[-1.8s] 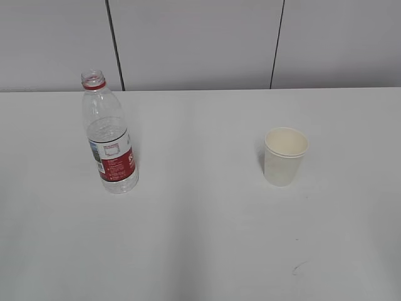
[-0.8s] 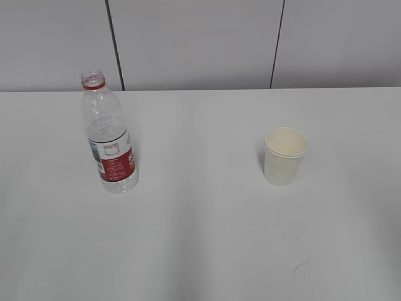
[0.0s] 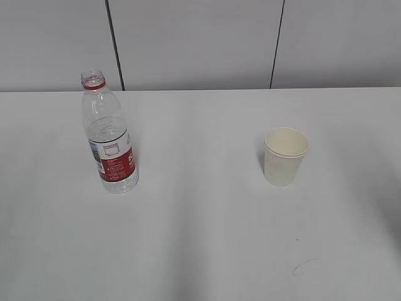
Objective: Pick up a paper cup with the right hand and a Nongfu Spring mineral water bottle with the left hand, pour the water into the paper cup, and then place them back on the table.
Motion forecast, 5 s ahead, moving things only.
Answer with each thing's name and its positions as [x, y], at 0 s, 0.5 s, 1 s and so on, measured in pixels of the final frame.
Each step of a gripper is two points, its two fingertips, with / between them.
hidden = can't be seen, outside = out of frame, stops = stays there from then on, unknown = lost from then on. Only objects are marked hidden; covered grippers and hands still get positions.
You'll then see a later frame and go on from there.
white paper cup: [284, 156] [284, 156] [284, 156] [284, 156] [284, 156] [284, 156] [285, 156] [284, 155] [276, 153] [272, 152] [271, 151]
robot's right gripper: outside outside [347, 129]/[379, 124] [324, 166]/[352, 162] [310, 172]/[335, 164] [305, 169]/[334, 160] [291, 176]/[317, 167] [278, 170]/[301, 161] [253, 167]/[275, 157] [250, 165]/[270, 157] [252, 164]/[270, 157]

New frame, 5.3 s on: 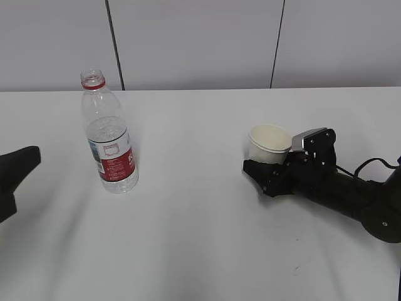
clear water bottle with red label: [109, 136] [109, 136] [109, 136] [109, 135] [109, 132] [109, 123] [108, 114] [102, 112] [97, 111] [94, 109] [93, 108]
white paper cup: [269, 152] [268, 153] [265, 156] [263, 157] [255, 159] [228, 162] [195, 166] [176, 166] [173, 167] [173, 167] [173, 163]
robot's left gripper: outside/[28, 152] [55, 156]/[86, 168] [86, 164]/[114, 174] [106, 139]/[132, 147] [115, 138]/[131, 142] [118, 137]/[134, 143] [112, 109]/[127, 122] [100, 101]/[113, 117] [99, 100]/[108, 118] [92, 89]/[100, 108] [89, 87]/[95, 105]
robot's right gripper: [247, 166]/[264, 158] [246, 167]/[263, 159] [243, 171]/[260, 162] [242, 172]/[259, 162] [239, 176]/[254, 165] [204, 184]/[215, 168] [178, 190]/[184, 174] [160, 195]/[165, 178] [161, 196]/[166, 178] [161, 195]/[166, 178] [160, 189]/[167, 172]

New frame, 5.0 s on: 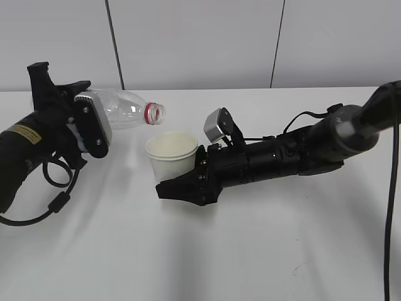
clear water bottle with red label: [93, 108] [90, 105] [88, 103] [86, 102] stops
robot's left gripper: [89, 87]/[95, 105] [83, 82]/[89, 101] [82, 78]/[88, 97] [82, 78]/[88, 97] [82, 78]/[87, 96] [81, 77]/[86, 95] stops

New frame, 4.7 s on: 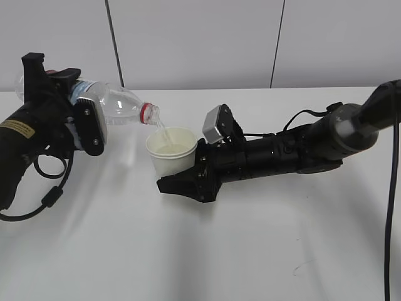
clear water bottle with red label: [84, 99] [89, 99] [87, 96] [77, 87] [76, 94] [83, 112] [87, 125] stops
white paper cup: [173, 158] [173, 157] [173, 153] [174, 148] [179, 141] [185, 134] [201, 125] [229, 123] [257, 125] [283, 126] [286, 131]
robot's left gripper: [78, 75]/[83, 94] [79, 75]/[86, 93] [85, 81]/[96, 99] [74, 86]/[94, 95] [81, 101]/[100, 101] [90, 133]/[107, 135] [93, 134]/[110, 136] stops
robot's right gripper: [161, 184]/[168, 165] [161, 183]/[168, 164] [160, 178]/[168, 160] [160, 172]/[169, 155] [160, 165]/[170, 149] [162, 158]/[174, 143] [184, 145]/[196, 133] [215, 128]/[227, 119] [242, 133]/[255, 125] [264, 139]/[282, 133] [273, 144]/[292, 139]

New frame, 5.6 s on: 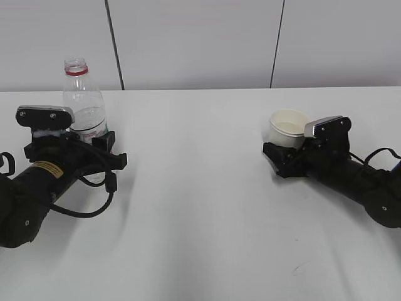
robot's left gripper: [93, 134]/[111, 136] [94, 134]/[111, 136] [94, 134]/[111, 136] [94, 134]/[111, 136] [94, 134]/[111, 136] [96, 130]/[113, 132] [95, 132]/[117, 134] [84, 126]/[116, 130] [66, 80]/[101, 84] [40, 13]/[81, 16] outside
robot's right gripper: [266, 148]/[284, 141] [265, 148]/[285, 142] [265, 149]/[287, 141] [270, 154]/[294, 147] [280, 160]/[303, 154] [293, 165]/[318, 159] [300, 166]/[327, 160] [305, 153]/[332, 146] [317, 114]/[347, 106] [323, 39]/[356, 32] outside

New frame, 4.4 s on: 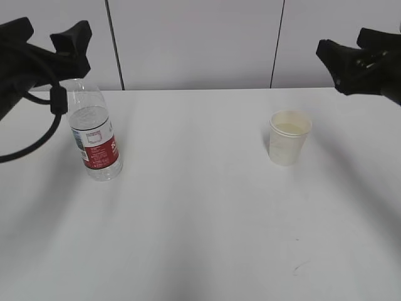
robot's left gripper: [40, 22]/[80, 25] outside outside outside outside outside outside stops
robot's right gripper: [323, 46]/[356, 38] outside outside [393, 43]/outside outside outside outside outside outside outside outside

